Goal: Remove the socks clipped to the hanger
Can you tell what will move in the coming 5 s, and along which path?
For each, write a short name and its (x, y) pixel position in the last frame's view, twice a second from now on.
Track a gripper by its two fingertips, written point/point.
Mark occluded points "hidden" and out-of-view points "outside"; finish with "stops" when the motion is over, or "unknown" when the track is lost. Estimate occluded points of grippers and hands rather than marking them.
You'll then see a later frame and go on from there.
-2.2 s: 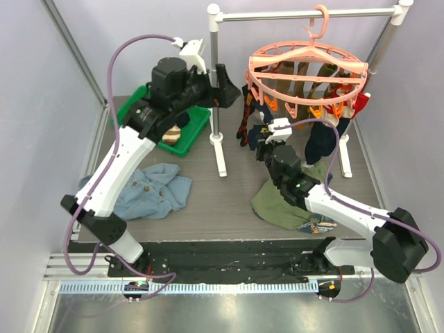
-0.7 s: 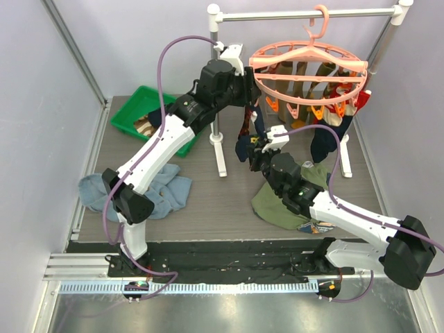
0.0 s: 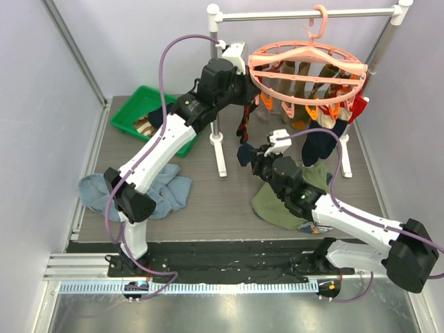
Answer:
navy Santa sock: (251, 157) (258, 162) (251, 165) (246, 172) (223, 154) (182, 122) (175, 113) (177, 122) stops
robot's left gripper: (255, 90)/(258, 90) (234, 107)/(256, 111) (218, 149)/(236, 162) (228, 162)/(242, 175) (226, 158)/(227, 159) (163, 104)/(163, 104) (163, 113)/(163, 113) (142, 112)/(160, 105) (169, 134)/(193, 129) (163, 142)/(187, 138) (168, 142)/(192, 138)
robot's right gripper: (251, 151)/(251, 151) (260, 155)/(261, 155) (252, 158)/(252, 158) (246, 167)/(246, 167) (244, 170)/(253, 165) (246, 174)/(260, 168) (248, 173)/(263, 168) (251, 165)/(268, 164) (244, 145)/(263, 145) (245, 122)/(263, 123) (255, 123)/(256, 123)

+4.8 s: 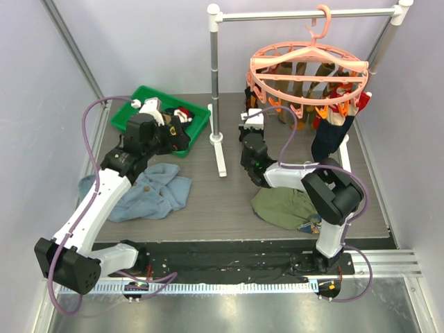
red-orange argyle sock: (249, 117) (247, 122) (248, 128) (249, 132) (250, 134) (250, 135) (250, 136) (251, 159) (255, 162) (245, 170) (240, 173)
robot's left gripper: (164, 141)/(189, 138) (181, 116)/(206, 114) (206, 84)/(230, 83) (233, 86)/(253, 88) (242, 87)/(259, 88) (249, 85)/(260, 86) (257, 84)/(259, 84) (249, 89)/(264, 91) (227, 119)/(249, 126) (230, 155)/(244, 171) (239, 168)/(240, 169)
robot's right gripper: (255, 120)/(255, 120) (253, 124)/(254, 124) (252, 136)/(253, 136) (255, 140)/(255, 140) (254, 141)/(255, 141) (254, 141)/(254, 141) (254, 143)/(254, 143) (258, 148)/(258, 148) (265, 155)/(265, 155) (248, 161)/(248, 161) (246, 162)/(246, 162)

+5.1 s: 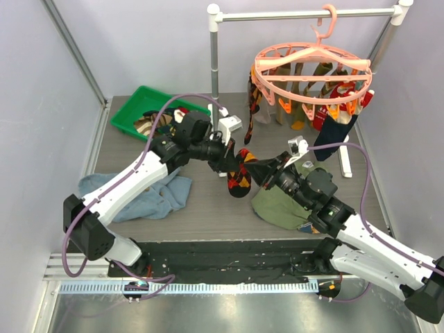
red-orange argyle sock: (240, 173) (203, 144) (168, 114) (162, 115) (161, 114) (161, 114) (161, 114) (161, 114) (161, 114) (161, 114) hidden
red-orange argyle sock: (253, 109) (253, 109) (253, 111) (253, 111) (253, 111) (253, 111) (253, 111) (254, 112) (250, 119) (253, 124) (256, 132)
grey sock with striped cuff: (262, 103) (262, 103) (262, 103) (262, 103) (262, 103) (262, 103) (262, 103) (262, 103) (259, 107) (256, 106) (254, 107)
robot's left gripper: (238, 168)/(239, 168) (198, 140)/(199, 140) (165, 109)/(165, 109) (149, 110)/(167, 102) (157, 125)/(177, 114) (174, 148)/(192, 139) (174, 146)/(192, 138) (172, 145)/(191, 137) (188, 146)/(208, 145) (197, 103)/(217, 104) (230, 91)/(249, 94)
robot's right gripper: (245, 164)/(248, 162) (250, 168)/(267, 161) (253, 170)/(271, 166) (253, 171)/(272, 169) (252, 159)/(273, 159) (241, 142)/(262, 143) (248, 122)/(265, 124) (253, 125)/(253, 125) (249, 129)/(249, 129) (248, 139)/(248, 139) (252, 146)/(252, 146)

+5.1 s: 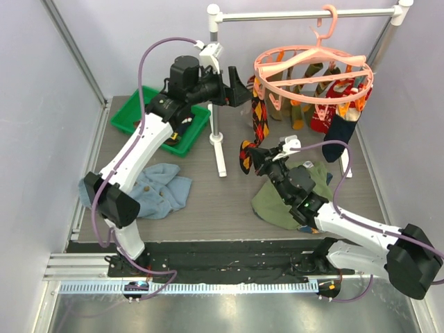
red-orange argyle sock: (256, 134) (256, 139) (257, 142) (257, 144) (257, 145) (257, 145) (257, 146) (257, 146) (256, 156) (253, 172) (254, 171)
grey sock with striped cuff: (254, 107) (253, 108) (253, 110) (254, 111) (254, 112) (255, 112) (255, 112) (255, 112) (255, 114) (255, 116) (255, 111)
robot's left gripper: (233, 91)/(252, 94) (241, 89)/(257, 91) (244, 87)/(259, 89) (253, 87)/(264, 88) (263, 87)/(270, 88) (263, 96)/(270, 96) (266, 91)/(269, 92) (267, 90)/(269, 89) (267, 88)/(268, 88) (255, 110)/(263, 108) (234, 137)/(244, 141)
robot's right gripper: (252, 147)/(252, 147) (251, 153)/(251, 153) (253, 156)/(253, 156) (252, 158)/(252, 158) (252, 159)/(252, 159) (252, 159)/(252, 159) (251, 159)/(252, 159) (251, 159)/(252, 159) (252, 160)/(252, 160) (257, 162)/(257, 162) (258, 160)/(258, 160)

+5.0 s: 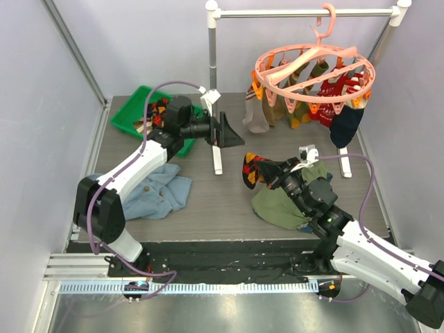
red-orange argyle sock: (254, 171) (252, 171) (245, 162) (179, 127) (164, 112) (164, 117) stops
grey sock with striped cuff: (255, 111) (254, 112) (256, 112) (255, 113) (255, 113) (255, 113) (255, 113) (254, 113) (251, 113) (247, 118) (248, 124)
robot's left gripper: (234, 137)/(244, 141) (241, 155)/(249, 158) (245, 151)/(245, 151) (177, 116)/(177, 116) (157, 105)/(164, 101) (150, 114)/(170, 103) (169, 148)/(190, 141) (166, 143)/(188, 138) (166, 144)/(188, 138) (168, 143)/(189, 138) (173, 127)/(194, 122)
robot's right gripper: (258, 160)/(258, 160) (254, 160)/(254, 160) (250, 166)/(258, 162) (258, 170)/(273, 166) (256, 172)/(272, 168) (260, 164)/(279, 165) (244, 134)/(265, 135) (238, 112)/(254, 114) (251, 111)/(252, 111) (245, 113)/(246, 113) (241, 126)/(242, 126)

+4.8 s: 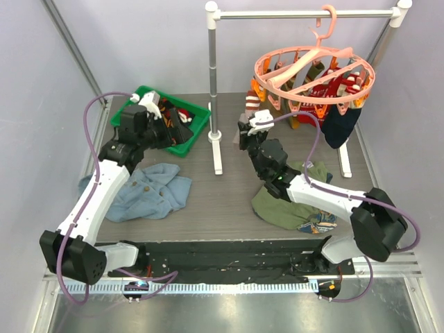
grey sock with striped cuff: (246, 121) (250, 128) (252, 134) (254, 137) (255, 137) (255, 137) (256, 154) (260, 161) (258, 158) (255, 154) (251, 146)
robot's left gripper: (170, 138)/(192, 133) (181, 110)/(203, 107) (219, 90)/(240, 90) (247, 93)/(266, 96) (255, 92)/(271, 94) (262, 92)/(267, 92) (258, 89)/(271, 91) (233, 116)/(254, 123) (236, 154)/(251, 165) (244, 160)/(256, 168) (238, 150)/(239, 150)
robot's right gripper: (241, 122)/(241, 122) (245, 132)/(245, 132) (248, 138)/(248, 137) (249, 140)/(249, 140) (249, 140)/(249, 140) (249, 140)/(249, 140) (253, 146)/(253, 146) (262, 150)/(262, 150) (259, 148)/(259, 148) (255, 147)/(255, 147) (254, 148)/(266, 148)

